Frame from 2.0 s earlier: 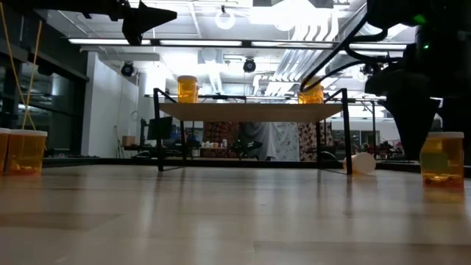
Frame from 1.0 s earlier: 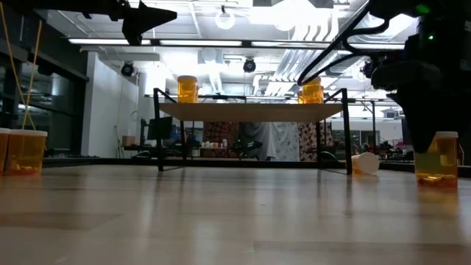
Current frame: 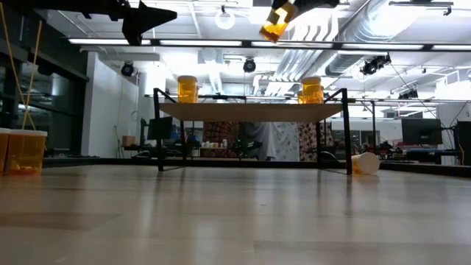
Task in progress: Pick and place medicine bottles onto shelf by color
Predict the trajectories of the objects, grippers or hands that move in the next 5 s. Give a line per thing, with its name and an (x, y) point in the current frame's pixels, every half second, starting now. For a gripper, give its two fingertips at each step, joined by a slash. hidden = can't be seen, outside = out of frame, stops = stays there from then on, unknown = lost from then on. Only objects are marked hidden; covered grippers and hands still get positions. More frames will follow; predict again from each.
amber pill bottle with green sticker: (279, 22) (284, 65) (280, 91) (282, 92) (284, 93) stops
robot's right gripper: (276, 11)/(286, 22) (278, 62)/(289, 66) (274, 87)/(285, 88) (277, 89)/(288, 89) (279, 89)/(289, 90) (276, 89)/(290, 90) (280, 45)/(294, 46) (336, 42)/(351, 50) (358, 99)/(379, 101) (368, 135)/(369, 135) (362, 149)/(362, 149)

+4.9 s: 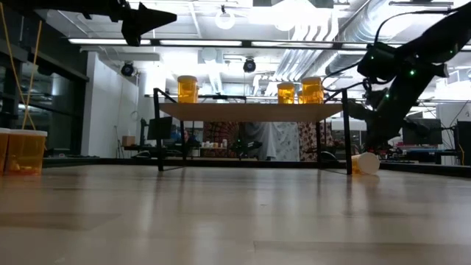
amber pill bottle with white cap: (364, 164) (364, 164) (364, 164) (363, 164) (364, 164) (367, 164) (368, 164) (371, 164) (378, 165) (398, 166) (402, 166)
robot's right gripper: (365, 149)/(365, 149) (357, 151)/(357, 151) (349, 160)/(349, 160) (351, 164)/(351, 164) (348, 163)/(348, 163) (356, 159)/(356, 159) (353, 150)/(353, 150) (352, 161)/(352, 161) (360, 162)/(360, 162) (383, 158)/(383, 158) (391, 140)/(391, 140)

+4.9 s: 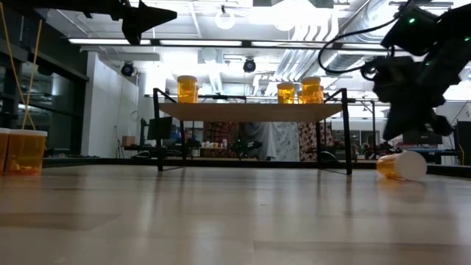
amber pill bottle with white cap: (402, 166) (402, 166) (388, 166) (379, 166) (374, 166) (372, 166) (373, 166) (374, 166) (374, 164) (359, 137) (257, 64)
robot's right gripper: (383, 139)/(383, 139) (422, 154)/(422, 154) (415, 166)/(415, 166) (349, 151)/(349, 151) (339, 93)/(339, 93) (382, 115)/(371, 117) (376, 163)/(352, 152) (371, 180)/(347, 169) (367, 177)/(351, 170) (357, 151)/(344, 149) (241, 43)/(240, 49)

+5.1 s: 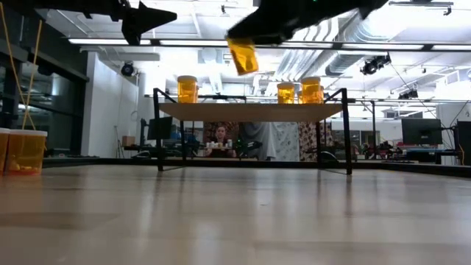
amber pill bottle with white cap: (242, 54) (227, 74) (232, 88) stops
robot's left gripper: (177, 15)/outside (177, 18)/outside (177, 17)/outside (177, 17)/outside (177, 17)/outside (177, 17)/outside (177, 17)/outside (176, 21)/outside (176, 18)/outside (174, 35)/(176, 13) (81, 99)/(90, 97)
robot's right gripper: (232, 38)/(234, 43) (215, 58)/(225, 63) (222, 73)/(233, 79) (222, 79)/(234, 84) (222, 79)/(234, 84) (215, 76)/(238, 84) (220, 70)/(242, 76) (259, 65)/(270, 69) (282, 20)/(284, 42) outside outside

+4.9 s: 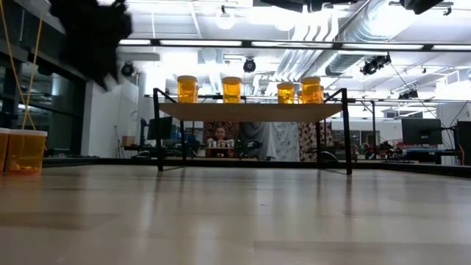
amber pill bottle with white cap: (25, 152) (25, 152) (25, 152) (25, 152) (25, 152) (25, 152) (25, 152) (40, 143) (80, 123) (130, 105) (180, 88)
robot's left gripper: (111, 92)/(121, 85) (34, 118)/(34, 118) (44, 119)/(41, 121) (41, 121)/(40, 123) (41, 129)/(42, 137) (22, 140)/(18, 149) (19, 142)/(15, 150) (23, 141)/(21, 148) (59, 97)/(61, 93) (135, 36)/(144, 25) (186, 76)/(194, 72)

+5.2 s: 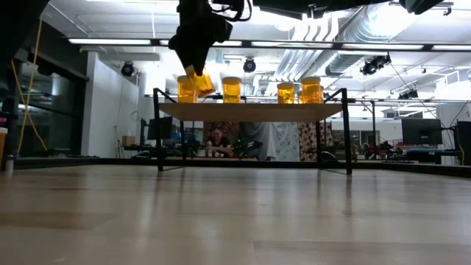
amber pill bottle with white cap: (200, 81) (203, 84) (203, 87) (203, 89) stops
robot's left gripper: (191, 79)/(198, 77) (194, 83)/(200, 81) (197, 83)/(203, 82) (197, 84)/(204, 83) (200, 85)/(207, 84) (206, 72)/(214, 70) (218, 24)/(227, 17) outside (161, 0)/outside (104, 71)/(96, 51) (8, 105)/outside

